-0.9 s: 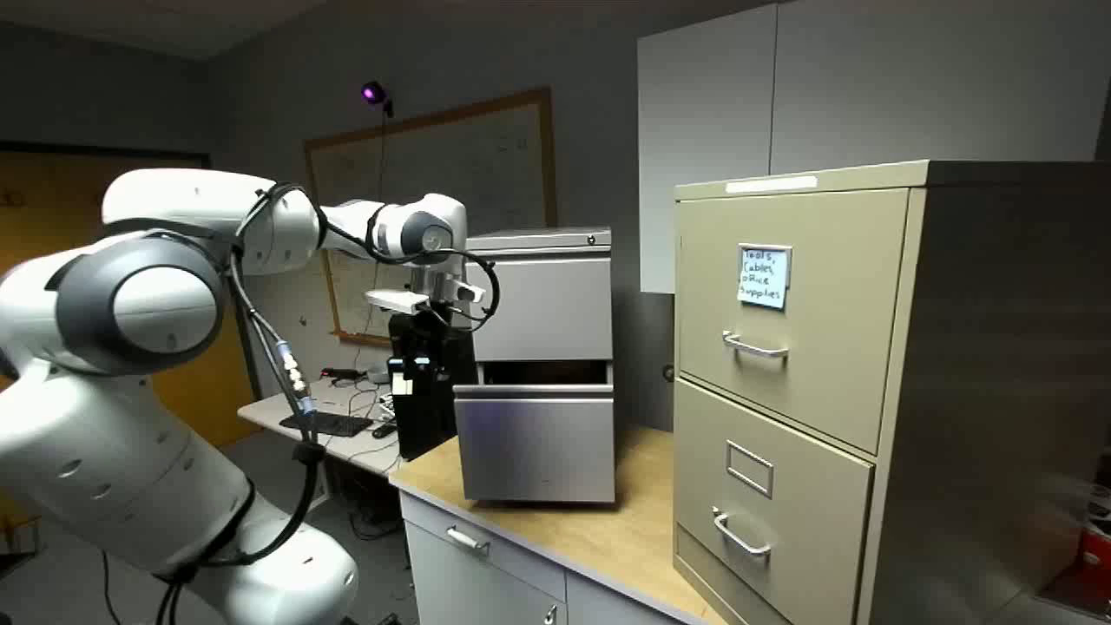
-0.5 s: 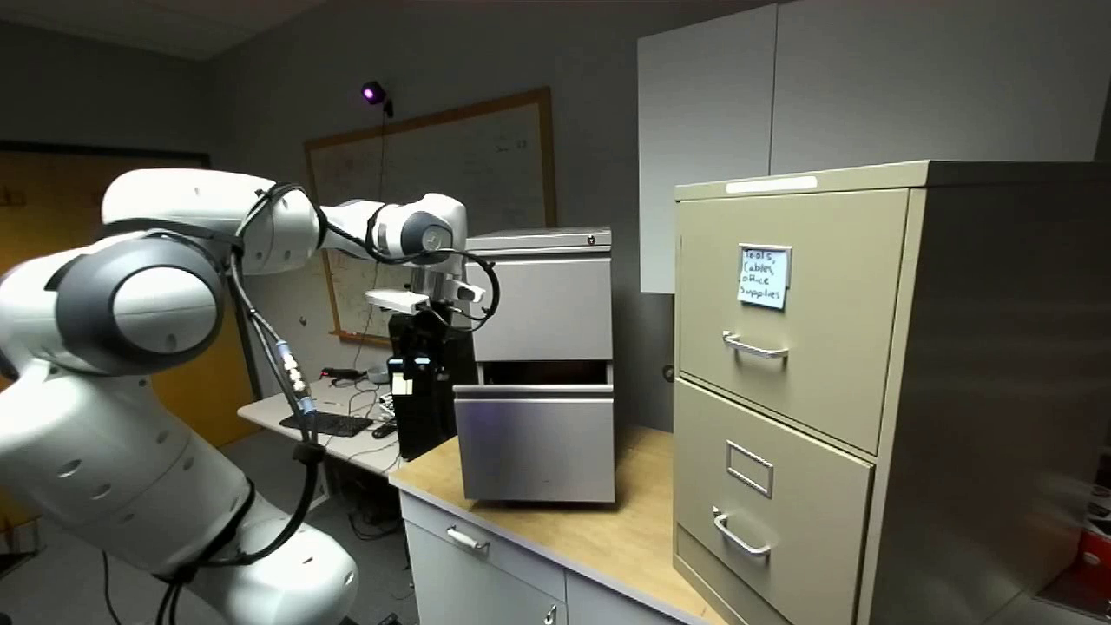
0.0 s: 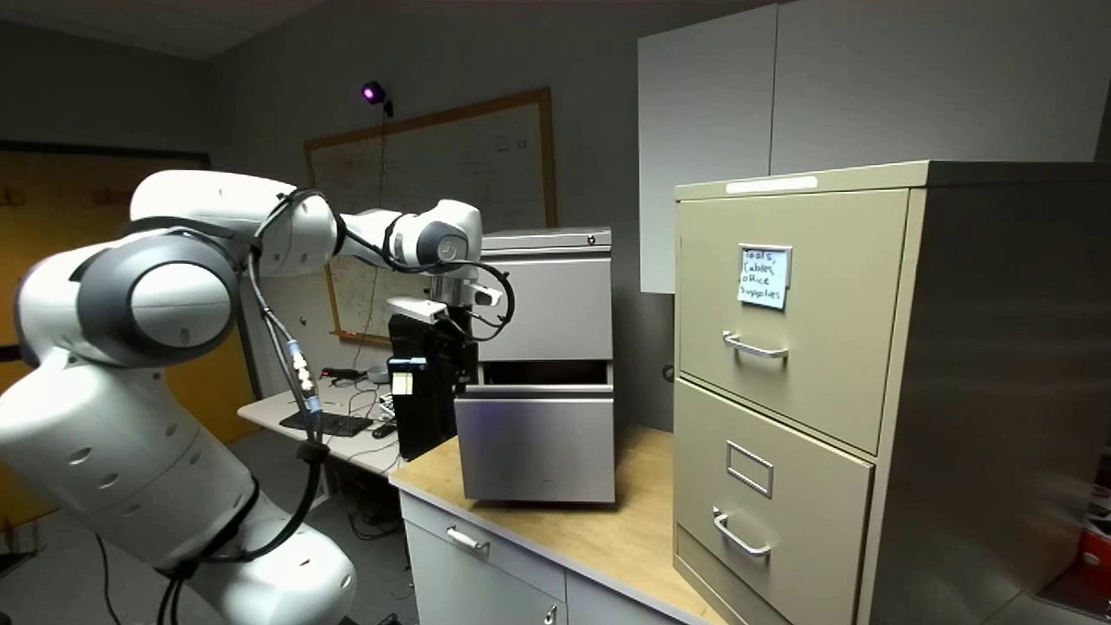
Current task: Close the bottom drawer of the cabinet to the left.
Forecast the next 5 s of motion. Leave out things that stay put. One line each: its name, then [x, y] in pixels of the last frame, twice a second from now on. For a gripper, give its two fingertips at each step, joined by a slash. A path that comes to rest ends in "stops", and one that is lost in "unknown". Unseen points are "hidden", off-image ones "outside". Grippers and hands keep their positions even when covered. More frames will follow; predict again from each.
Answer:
gray metal drawer: [538, 437] [538, 437] [538, 437] [539, 432] [543, 421] stops
gripper: [460, 392]/[434, 380] [496, 418]/[484, 407] [512, 415]/[511, 414] [519, 394]/[519, 394] [524, 381]/[524, 381] [539, 321]/[539, 320] [540, 316]/[540, 315] [540, 367]/[540, 367] [531, 379]/[531, 378] [527, 352]/[527, 351] [540, 362]/[540, 361]

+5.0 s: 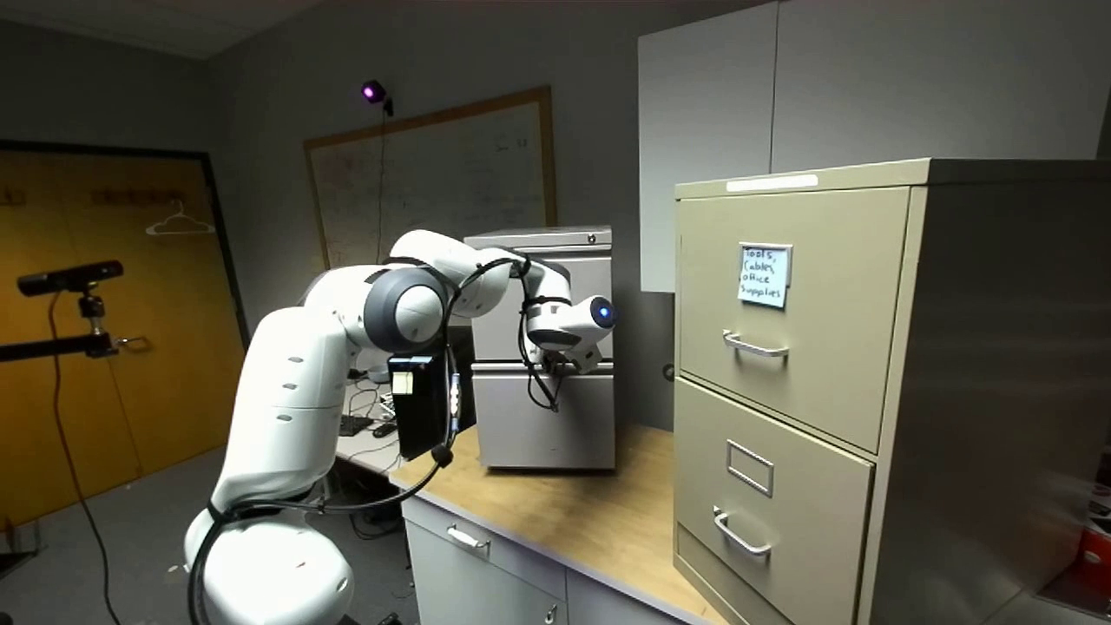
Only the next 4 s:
gripper: [540, 362]/[540, 361] [539, 393]/[539, 393] [531, 383]/[531, 382] [533, 357]/[533, 357] [548, 358]/[548, 358] [554, 370]/[554, 370] [541, 389]/[541, 389] stops

